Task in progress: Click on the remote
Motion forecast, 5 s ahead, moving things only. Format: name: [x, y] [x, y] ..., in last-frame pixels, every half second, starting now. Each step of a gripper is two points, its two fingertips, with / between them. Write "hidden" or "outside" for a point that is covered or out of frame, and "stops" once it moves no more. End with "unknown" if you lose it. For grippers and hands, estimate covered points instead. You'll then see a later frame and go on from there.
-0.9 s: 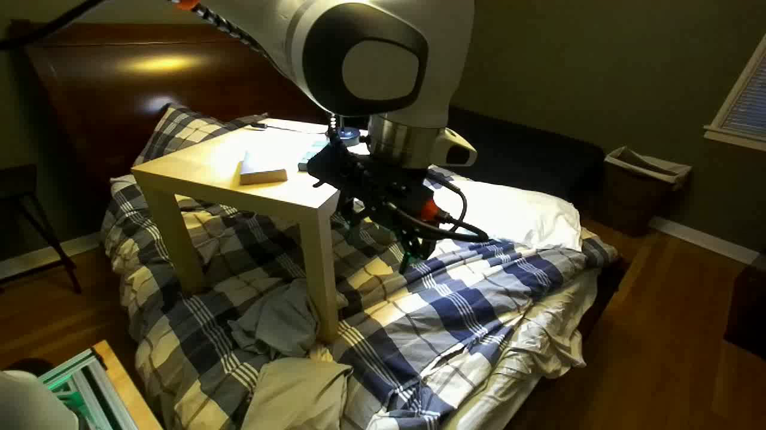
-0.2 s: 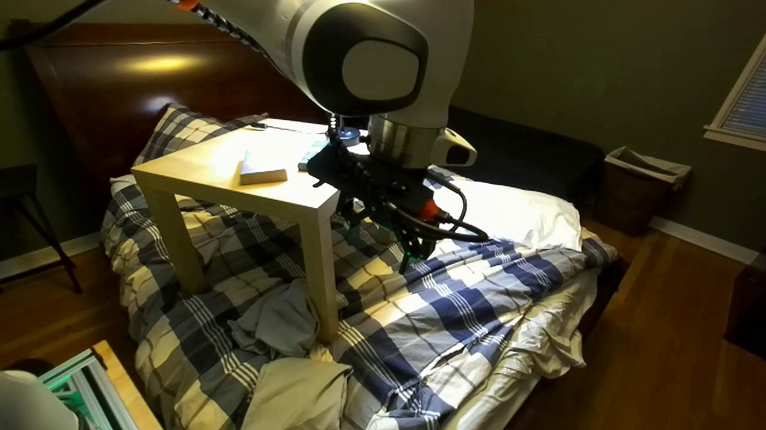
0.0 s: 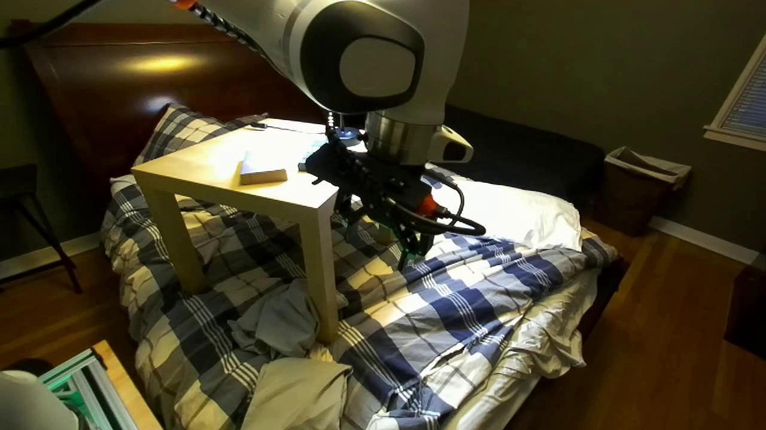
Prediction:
gripper: [402, 268]/[354, 243] [370, 220]/[320, 209] [322, 166]/[273, 163] [297, 126]/[251, 123] [311, 103]/[271, 99] [312, 101]/[272, 97] [305, 99]/[265, 96] [292, 99]/[267, 101] [307, 110]/[304, 111] [323, 124]/[322, 124] [321, 131]/[320, 131]

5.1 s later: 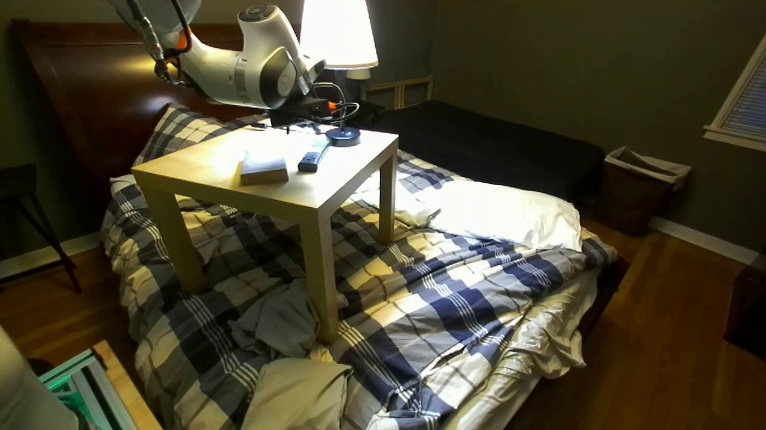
gripper: [319, 132]/[319, 132] [318, 136]/[317, 136] [319, 140]/[319, 140] [319, 144]/[319, 144] [319, 146]/[319, 146] [320, 147]/[320, 147] [324, 148]/[324, 148] [325, 148]/[325, 148] [326, 147]/[325, 147] [317, 136]/[317, 136] [321, 119]/[305, 122]

